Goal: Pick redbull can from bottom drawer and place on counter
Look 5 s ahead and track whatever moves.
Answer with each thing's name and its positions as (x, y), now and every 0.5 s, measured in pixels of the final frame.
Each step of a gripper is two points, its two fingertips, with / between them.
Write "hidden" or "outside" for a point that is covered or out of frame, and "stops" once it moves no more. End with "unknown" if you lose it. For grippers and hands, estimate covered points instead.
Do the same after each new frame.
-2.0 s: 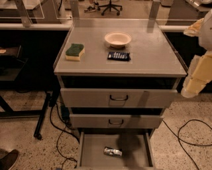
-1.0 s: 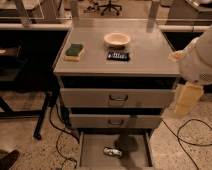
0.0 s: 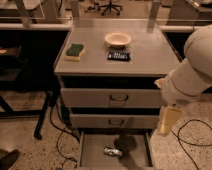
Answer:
robot gripper: (156, 82)/(162, 134) (151, 90)/(153, 140) (150, 97)/(152, 144) (151, 105)/(155, 150) (152, 112)/(157, 155) (152, 117)/(156, 157) (149, 125)/(151, 162) (148, 127)/(151, 164) (146, 131)/(149, 167) (144, 134)/(148, 167) (140, 138)/(146, 169)

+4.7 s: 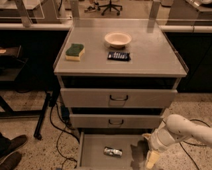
robot gripper: (143, 135)/(148, 168) (139, 140)/(145, 169) (137, 141)/(144, 169) (135, 142)/(141, 169) (133, 143)/(139, 169) (133, 143)/(137, 169) (134, 140)/(133, 169) (133, 140)/(132, 169) (130, 139)/(128, 168) (129, 140)/(127, 168) (127, 139)/(125, 166)

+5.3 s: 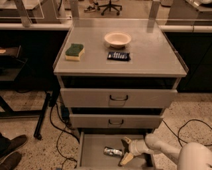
robot gripper: (125, 138)/(122, 164) (124, 138)/(121, 164) (121, 139)/(117, 165) (120, 139)/(115, 164) (119, 140)/(115, 166) (119, 141)/(115, 166) (117, 142)/(114, 164) (116, 145)/(113, 161) (116, 147)/(113, 157) (116, 147)/(114, 156) (118, 145)/(115, 154)

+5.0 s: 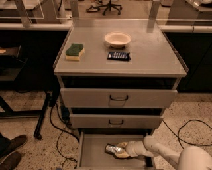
silver and blue redbull can: (115, 150) (117, 149) (123, 147) (126, 148) (130, 149) (134, 150) (138, 148) (142, 145) (144, 144) (149, 137) (153, 131)
robot gripper: (118, 145)/(115, 154) (120, 144)/(118, 154) (127, 143)/(123, 152) (131, 144)/(127, 154) (134, 145)/(130, 156) (139, 146)/(134, 157) (143, 144)/(137, 155) (146, 141)/(141, 152) (148, 140)/(142, 151) (154, 133)/(147, 144) (158, 127)/(150, 139)

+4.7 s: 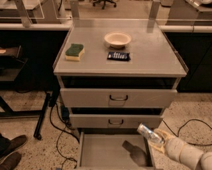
silver and blue redbull can: (151, 135) (154, 130) (158, 125) (161, 118) (162, 115) (169, 103) (174, 93) (176, 80) (177, 74) (178, 60) (172, 50)
robot gripper: (155, 130)/(148, 142) (159, 125)/(151, 137) (162, 120)/(154, 132) (166, 113)/(158, 125) (167, 110)/(159, 122) (175, 98)/(165, 111) (180, 88)/(169, 101) (183, 76)/(171, 89) (184, 70)/(172, 83) (184, 56)/(173, 70) (179, 46)/(169, 61)

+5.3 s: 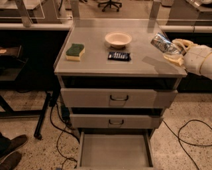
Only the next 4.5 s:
silver and blue redbull can: (167, 45) (161, 47) (158, 48) (156, 50) (157, 49) (158, 48) (156, 49) (155, 53) (154, 54) (153, 54)
robot gripper: (173, 41)/(164, 56) (167, 42)/(159, 57) (164, 43)/(157, 58) (163, 45)/(155, 59) (163, 44)/(157, 58) (164, 43)/(158, 56) (162, 44)/(155, 57) (160, 47)/(154, 60) (159, 49)/(153, 61) (159, 49)/(153, 61)

